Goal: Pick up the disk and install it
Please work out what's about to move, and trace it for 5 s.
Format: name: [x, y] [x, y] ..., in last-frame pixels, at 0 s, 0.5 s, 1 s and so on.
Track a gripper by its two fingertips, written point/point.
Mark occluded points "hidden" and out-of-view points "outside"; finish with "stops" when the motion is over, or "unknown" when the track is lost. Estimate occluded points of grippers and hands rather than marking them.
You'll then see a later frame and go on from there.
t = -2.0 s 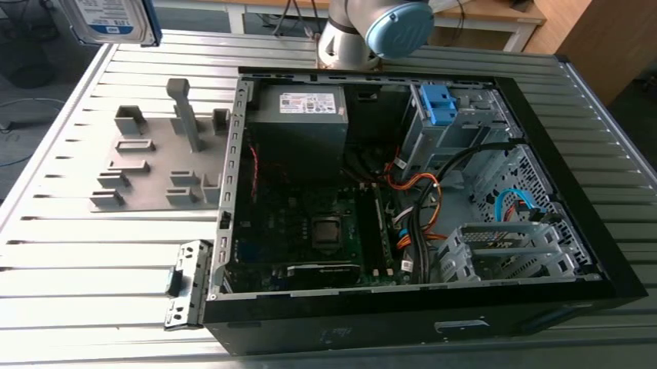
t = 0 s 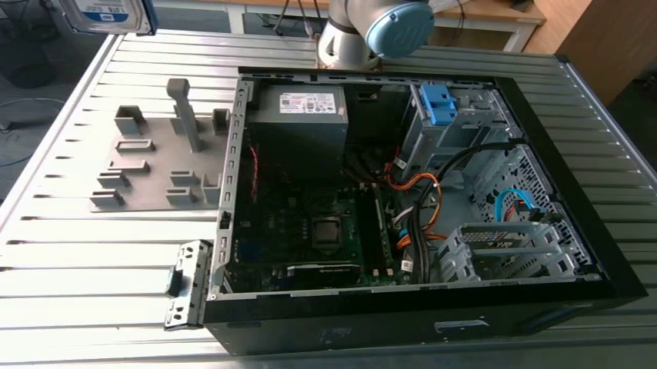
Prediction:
hard disk in blue caddy: [107, 14] [106, 13] [105, 12] [105, 11] [104, 9] [103, 8] [103, 6] [104, 5] [106, 3] stops

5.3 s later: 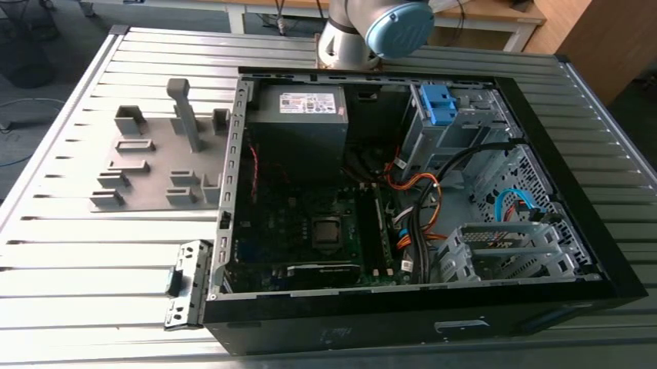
hard disk in blue caddy: [111, 1] [111, 1] [107, 2] [97, 4] [88, 7] [79, 10] [71, 14] [62, 18] [56, 22] [52, 25] [49, 28]

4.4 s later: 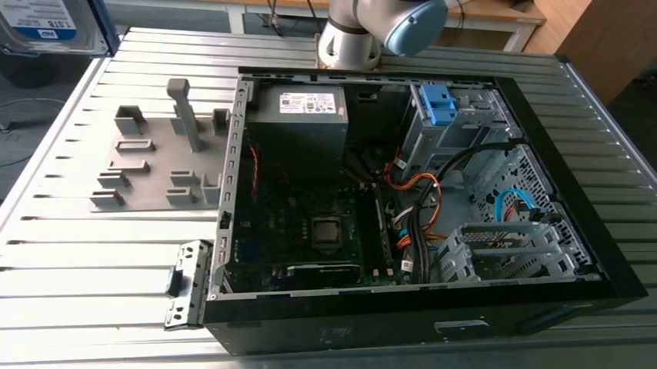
hard disk in blue caddy: [52, 25] [49, 27] [46, 30] [42, 33] [39, 36] [37, 38] [37, 39] [40, 40] [46, 40] [52, 40] [58, 41]

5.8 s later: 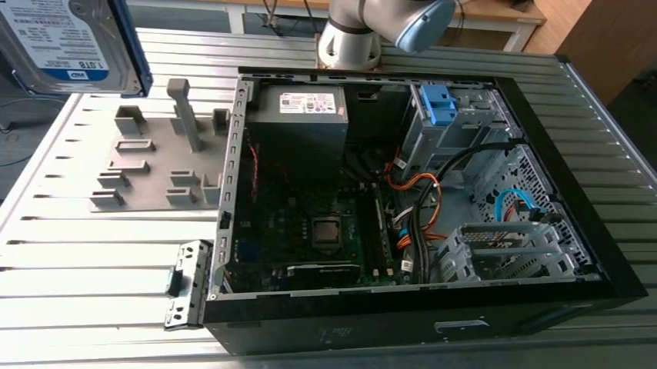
hard disk in blue caddy: [68, 41] [76, 41] [84, 41] [94, 41] [105, 41] [113, 41] [121, 41] [131, 41] [141, 41] [151, 41] [161, 41]

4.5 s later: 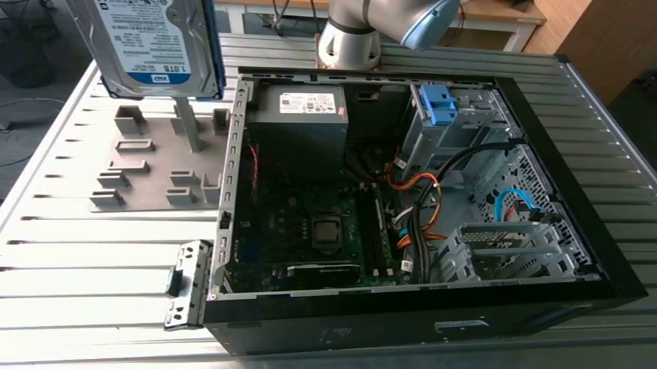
hard disk in blue caddy: [151, 41] [161, 41] [170, 42] [180, 42] [190, 42] [199, 42] [208, 42] [217, 42] [227, 42] [237, 42] [247, 42]

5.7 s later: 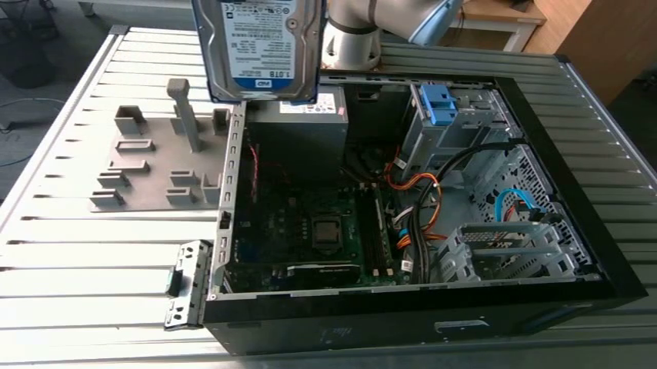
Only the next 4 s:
hard disk in blue caddy: [261, 42] [270, 42] [280, 42] [289, 43] [299, 43] [307, 43] [316, 44] [324, 44] [333, 44]
gripper: outside outside outside outside outside/[276, 0] outside/[285, 1] outside/[295, 2] outside/[304, 3] outside/[314, 3]

